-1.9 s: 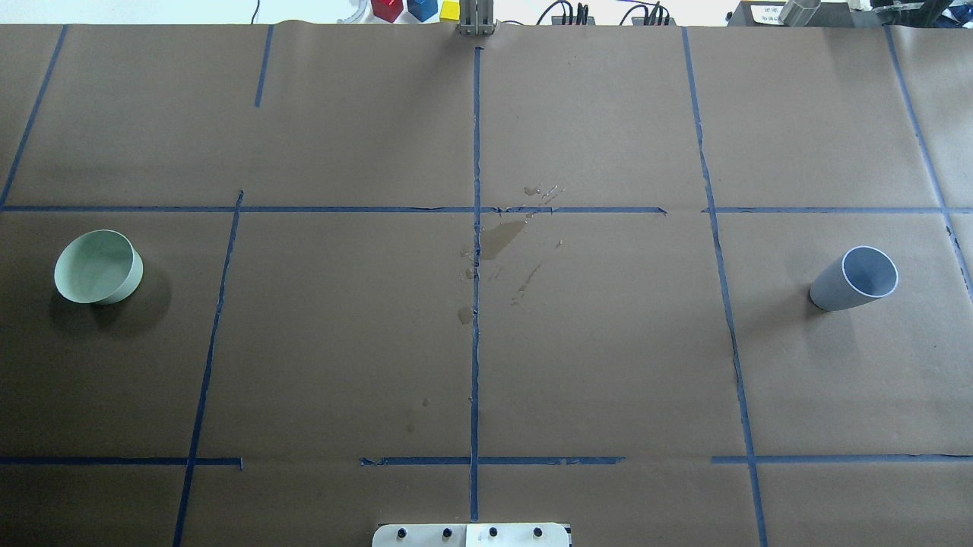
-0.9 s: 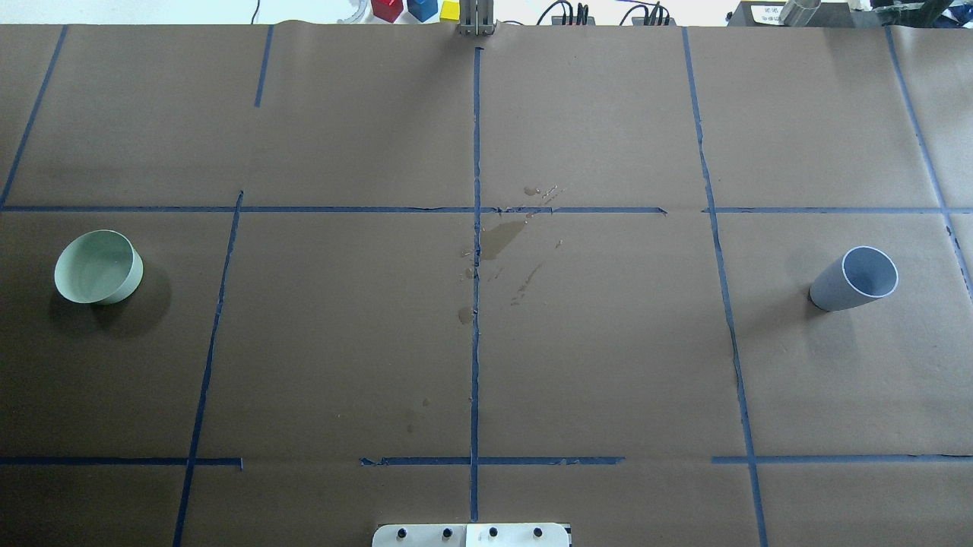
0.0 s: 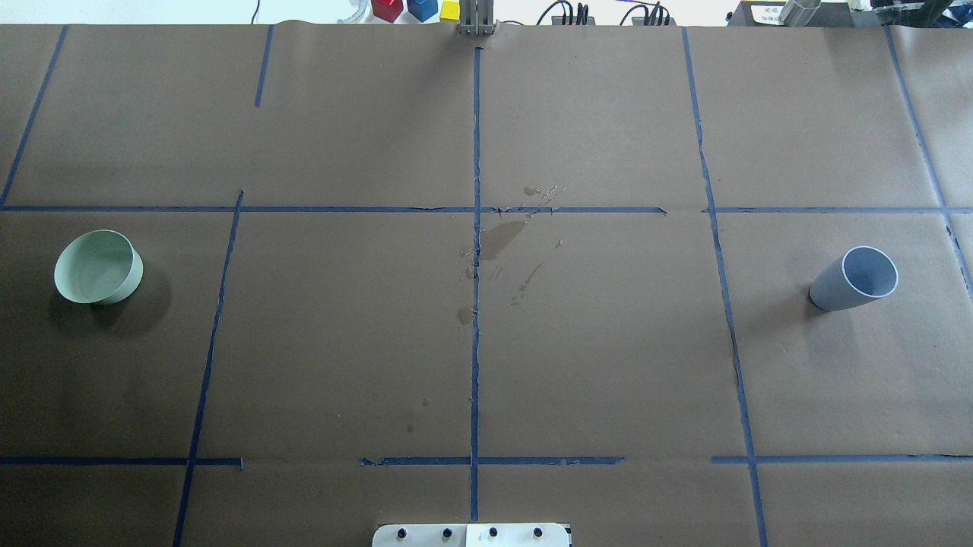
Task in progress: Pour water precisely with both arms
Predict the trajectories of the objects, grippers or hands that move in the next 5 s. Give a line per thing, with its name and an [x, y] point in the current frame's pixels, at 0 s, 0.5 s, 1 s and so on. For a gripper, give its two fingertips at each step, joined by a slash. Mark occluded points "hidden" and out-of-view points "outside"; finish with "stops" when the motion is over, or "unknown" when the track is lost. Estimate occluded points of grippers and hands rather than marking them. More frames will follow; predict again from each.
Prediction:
light green bowl: [99, 267] [99, 267] [100, 267] [106, 265] [124, 263] [172, 245] [308, 219] [419, 234] [477, 252] [484, 259] [478, 262]
robot's left gripper: outside [12, 275]/[69, 266] [36, 273]/[91, 263] [50, 274]/[91, 267] [92, 274]/[93, 274] [157, 234]/[158, 233] [286, 228]/[288, 227] [390, 251]/[391, 251] [447, 265]/[448, 264] [448, 275]/[450, 274] [432, 280]/[440, 278]

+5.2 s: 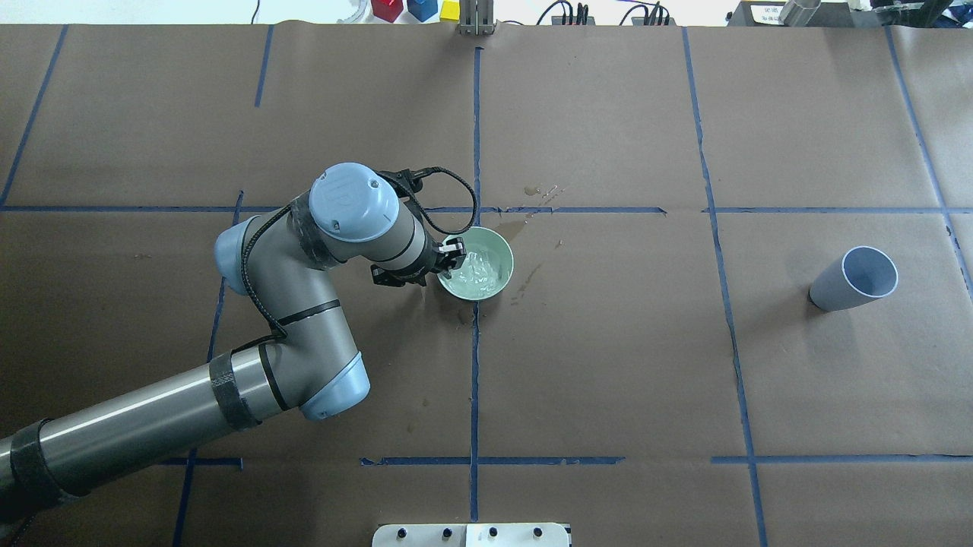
robot's left gripper: [426, 281]/[445, 275] [398, 265]/[451, 247] [299, 229]/[360, 222] [95, 181]/[157, 191] outside outside outside stops
robot's right gripper: outside outside outside outside outside [955, 240]/outside [876, 269]/[944, 264] [867, 301]/[935, 298] [848, 315]/[912, 313] [840, 321]/[902, 321] [832, 309]/[893, 309]

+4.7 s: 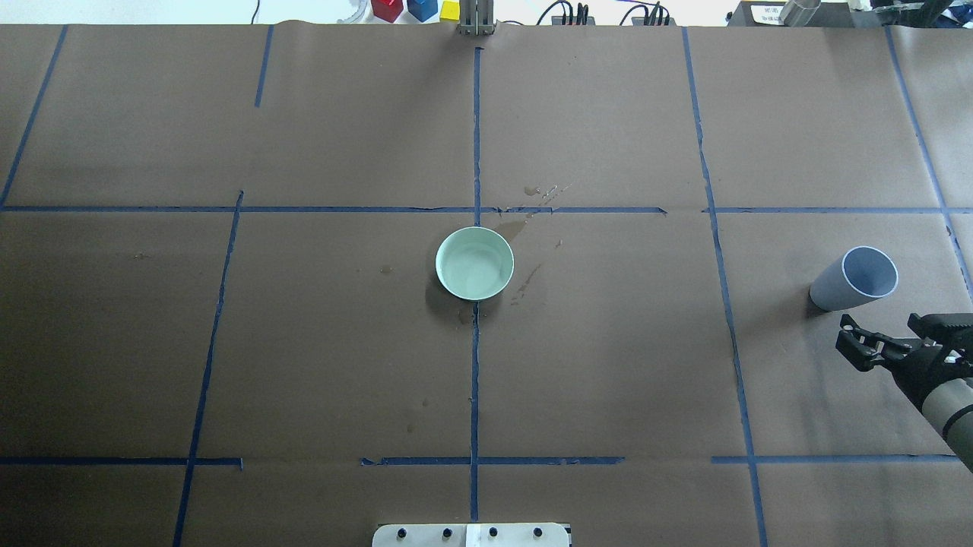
tall blue-grey cup: [853, 280] [853, 280] [853, 280] [853, 279] [854, 278] [854, 277] [854, 276] [853, 275] [856, 273] [858, 267] [845, 254]
robot's right gripper: [841, 319]/[903, 319] [826, 307]/[887, 306] [820, 301]/[881, 301] [820, 299]/[881, 299] [822, 299]/[883, 299] [821, 289]/[882, 290] [818, 278]/[879, 279] [811, 274]/[872, 276] [816, 272]/[873, 274] [819, 266]/[872, 267] [808, 256]/[863, 252]

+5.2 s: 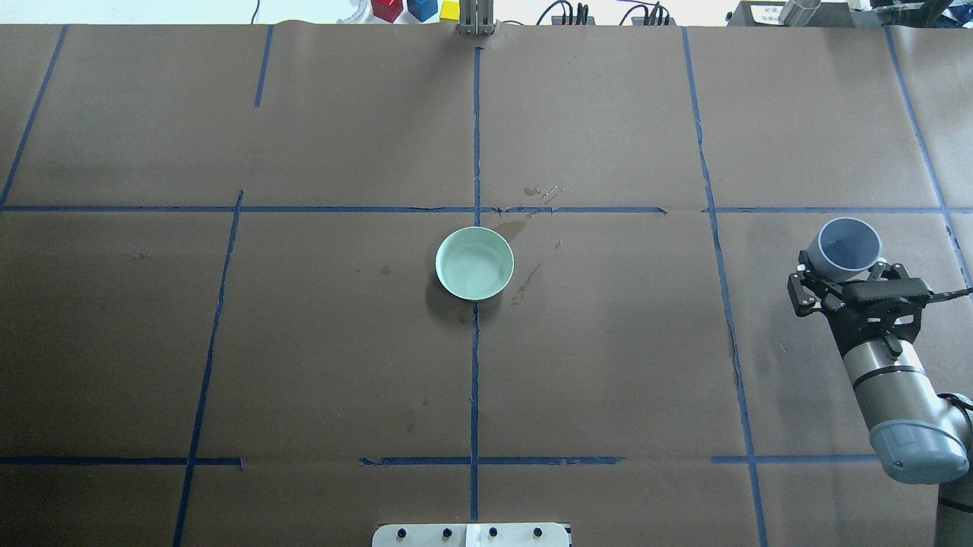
tall blue-grey cup: [841, 252] [756, 236] [672, 219] [596, 217] [559, 223] [550, 227] stops
robot's right gripper: [790, 251]/[846, 244] [730, 237]/[784, 223] [651, 220]/[702, 202] [576, 222]/[622, 200] [545, 231]/[586, 207] [545, 234]/[578, 208] [540, 237]/[565, 210] [536, 237]/[554, 210] stops

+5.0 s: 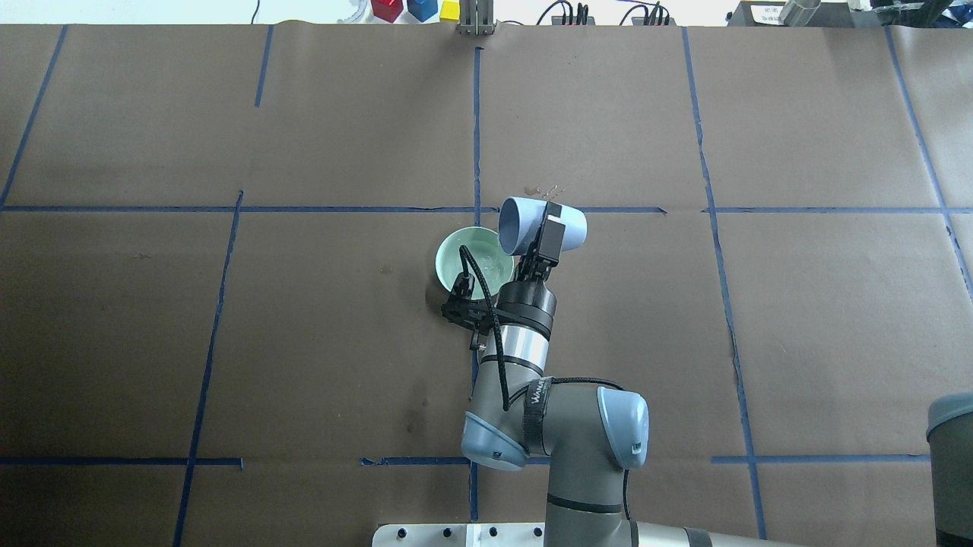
tall blue-grey cup: [543, 226] [539, 221] [535, 216] [592, 206] [713, 230] [800, 249] [843, 258] [854, 262] stops
robot's right gripper: [537, 232]/[555, 205] [526, 229]/[555, 204] [521, 226]/[565, 205] [563, 214]/[618, 205] [664, 230]/[719, 228] [767, 250]/[819, 248] [807, 259]/[857, 255] [816, 264]/[866, 259] [811, 264]/[863, 259] [809, 260]/[868, 255] [819, 245]/[880, 241]

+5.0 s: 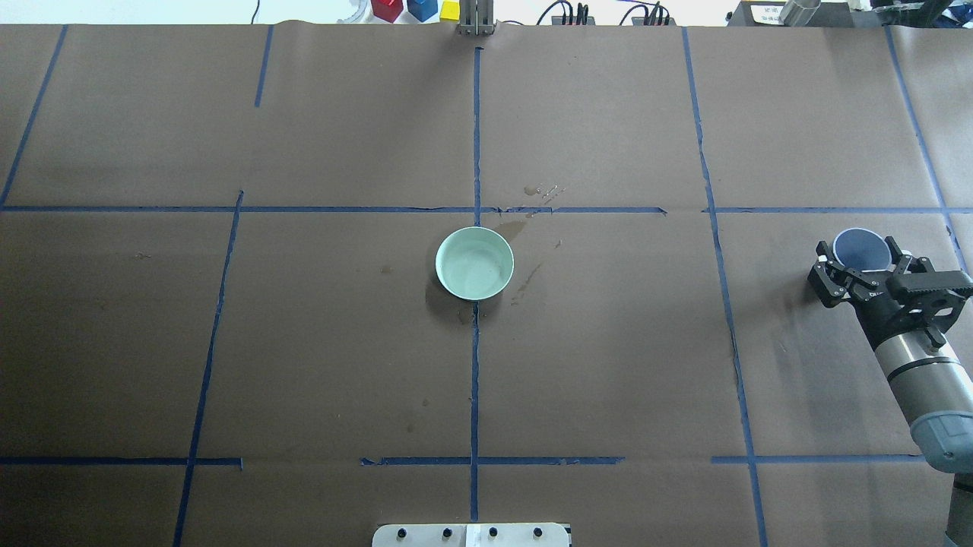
robot's left gripper: outside outside outside outside outside outside outside [100, 201]/[165, 197] [296, 263]/[357, 255] [371, 274]/[429, 263] [394, 278]/[449, 265]
robot's right gripper: [819, 245]/[880, 241] [828, 233]/[892, 228] [836, 209]/[900, 201] [880, 180]/[944, 169] [952, 202]/outside outside outside outside stops

